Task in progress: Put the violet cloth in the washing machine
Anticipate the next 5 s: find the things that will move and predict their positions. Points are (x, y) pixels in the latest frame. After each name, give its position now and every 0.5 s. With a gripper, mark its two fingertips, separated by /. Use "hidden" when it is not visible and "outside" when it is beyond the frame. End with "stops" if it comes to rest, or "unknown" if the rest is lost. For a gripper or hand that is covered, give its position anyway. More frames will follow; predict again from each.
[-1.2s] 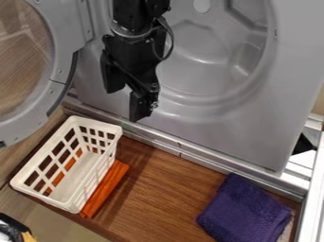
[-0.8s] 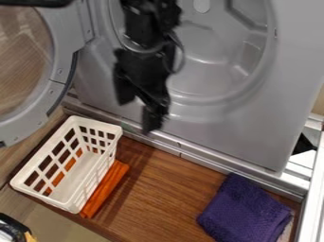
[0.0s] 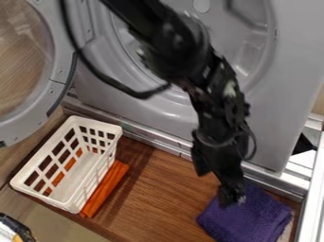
violet cloth: (245, 214) (245, 214) (246, 216) (239, 221) (233, 215) (218, 185) (195, 140) (172, 92) (172, 77) (188, 78) (191, 79)
black robot gripper: (202, 173)/(226, 205) (221, 195)/(243, 226) (233, 206)/(248, 225) (230, 214)/(242, 225) (226, 209)/(237, 215) (212, 175)/(223, 180) (187, 129)/(197, 134) (161, 83)/(169, 87) (163, 71)/(171, 73) (181, 74)/(189, 76) (183, 74)/(193, 83)

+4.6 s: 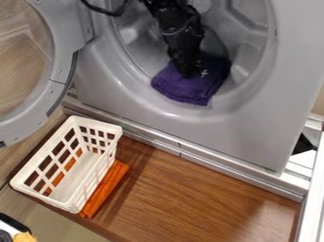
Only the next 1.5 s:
black robot gripper: (185, 75)/(192, 77) (182, 75)/(193, 86) (174, 80)/(188, 100) (167, 86)/(184, 114)

